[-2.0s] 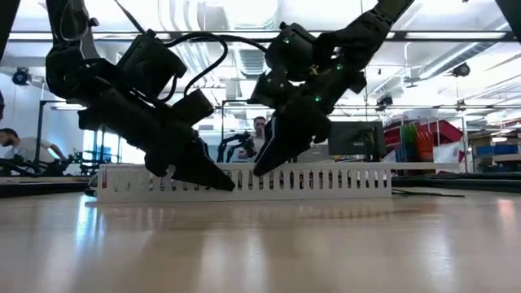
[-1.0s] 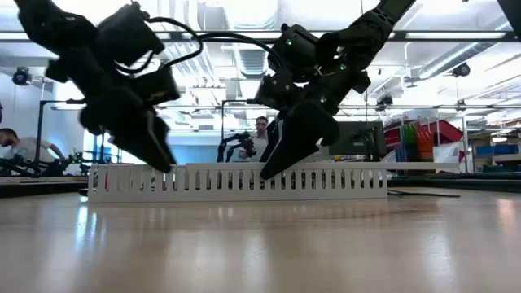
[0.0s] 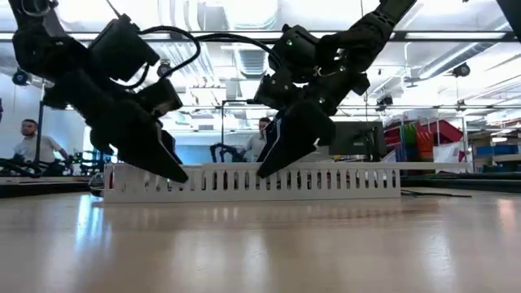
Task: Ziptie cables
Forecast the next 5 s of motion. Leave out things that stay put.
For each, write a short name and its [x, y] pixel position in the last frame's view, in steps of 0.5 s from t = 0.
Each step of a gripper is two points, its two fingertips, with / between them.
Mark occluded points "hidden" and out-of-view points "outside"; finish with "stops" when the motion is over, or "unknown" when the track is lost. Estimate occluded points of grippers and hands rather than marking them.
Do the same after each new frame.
long white duct cover: [335, 166] [336, 166] [335, 166] [334, 166] [334, 165] [325, 165] [321, 165] [319, 166] [315, 166] [310, 166] [309, 165]
left gripper: [186, 181]/[187, 173] [204, 187]/[195, 179] [204, 192]/[196, 182] [204, 194]/[196, 184] [204, 196]/[196, 186] [203, 197]/[195, 186] [204, 197]/[196, 186] [205, 197]/[197, 186] [204, 197]/[196, 186] [202, 198]/[194, 186] [200, 191]/[195, 181]
right gripper: [260, 176]/[257, 166] [259, 177]/[256, 166] [258, 176]/[255, 166] [256, 175]/[254, 166] [255, 175]/[253, 166] [241, 175]/[241, 167] [231, 174]/[231, 165] [246, 171]/[243, 164] [254, 170]/[248, 164] [241, 169]/[236, 163] [236, 163]/[229, 160]

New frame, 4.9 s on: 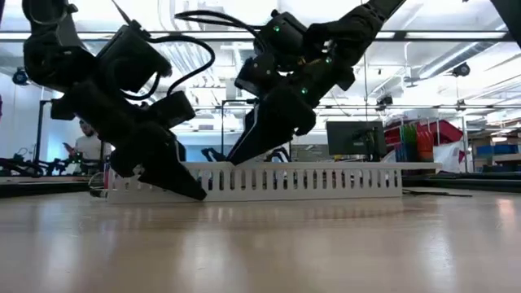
left gripper: [204, 197]/[196, 186] [179, 173]/[183, 165] [147, 179]/[155, 171] [151, 190]/[153, 180] [155, 194]/[153, 184] [160, 198]/[153, 187] [171, 198]/[162, 189] [174, 198]/[164, 189] stops
right gripper: [233, 164]/[226, 160] [246, 162]/[238, 160] [246, 161]/[241, 159] [243, 160]/[239, 157] [239, 158]/[236, 155] [235, 156]/[233, 153] [233, 158]/[231, 155] [237, 173]/[237, 164] [234, 173]/[235, 165] [228, 169]/[228, 163] [225, 166]/[224, 161]

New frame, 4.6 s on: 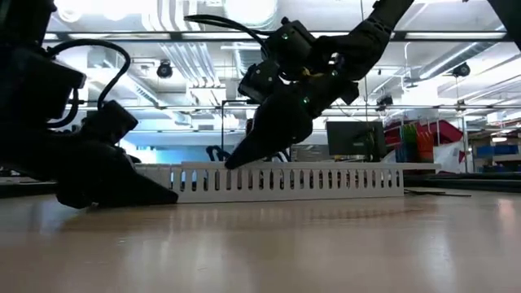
long white duct cover: [311, 165] [311, 165] [310, 165] [310, 165] [307, 165] [287, 165] [273, 165] [271, 165] [272, 165] stops
left gripper: [177, 199]/[168, 190] [177, 199]/[168, 190] [177, 199]/[168, 190] [177, 199]/[168, 190] [177, 199]/[167, 190] [173, 199]/[164, 190] [172, 199]/[164, 190] [173, 199]/[164, 190] [154, 194]/[150, 185] [138, 195]/[137, 187] [136, 195]/[135, 187]
right gripper: [227, 168]/[227, 163] [225, 165]/[223, 161] [223, 163]/[220, 159] [222, 167]/[222, 162] [217, 169]/[218, 164] [194, 170]/[195, 164] [175, 170]/[177, 164] stops

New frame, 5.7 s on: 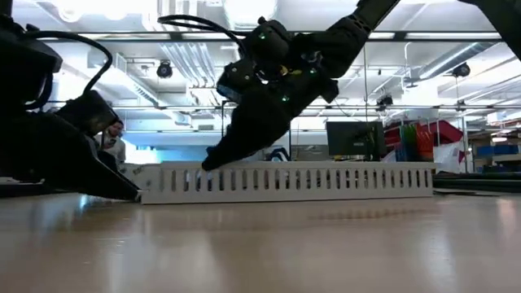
white slotted cable duct: [287, 183] [316, 183] stops
long white duct cover: [301, 165] [328, 165] [328, 165] [328, 165] [329, 165] [327, 165] [326, 165] [325, 165] [322, 165] [316, 165] [310, 165]
black cable bundle: [285, 188] [312, 188] stops
left gripper: [137, 197]/[142, 192] [135, 201]/[149, 195] [147, 203]/[153, 196] [153, 191]/[160, 193] [174, 195]/[179, 192] [173, 199]/[178, 189] [177, 199]/[180, 188] [186, 199]/[184, 189] stops
right gripper: [204, 168]/[205, 164] [230, 170]/[230, 164] [230, 170]/[230, 164] [230, 170]/[230, 164] [233, 170]/[233, 164] [232, 170]/[232, 164] [230, 169]/[230, 164] [228, 169]/[229, 164] [224, 169]/[225, 164] [216, 169]/[217, 164] [209, 169]/[211, 164]

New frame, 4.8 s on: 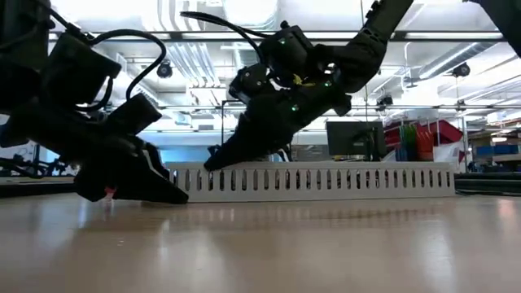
left gripper: [187, 199]/[184, 190] [190, 199]/[186, 190] [190, 199]/[186, 190] [190, 199]/[186, 190] [190, 199]/[186, 190] [189, 199]/[185, 189] [185, 197]/[184, 187] [182, 195]/[182, 184] [176, 174]/[179, 164] [161, 82]/[170, 71] [147, 50]/[161, 38]
right gripper: [206, 169]/[208, 164] [214, 169]/[215, 164] [217, 169]/[217, 164] [216, 170]/[217, 164] [215, 170]/[216, 164] [215, 166]/[215, 160] [219, 146]/[218, 140] [222, 127]/[221, 120] [232, 108]/[230, 102] [265, 95]/[262, 88] [314, 69]/[311, 62]

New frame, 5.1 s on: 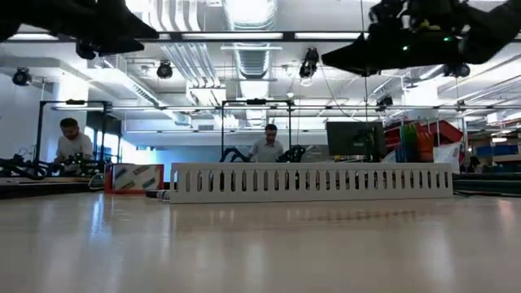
left gripper: [144, 47]/[159, 35] [151, 24]/[151, 2] [142, 15]/[139, 7] [131, 20]/[128, 15] [120, 28]/[117, 24] [109, 36]/[106, 33] [110, 46]/[106, 43] [113, 58]/[109, 54] [115, 70]/[110, 65] [116, 81]/[111, 77] [117, 88]/[112, 84]
right gripper: [324, 63]/[322, 56] [377, 48]/[379, 37] [386, 51]/[391, 37] [390, 60]/[395, 48] [393, 70]/[396, 61] [396, 79]/[398, 75] [396, 84]/[398, 80] stops

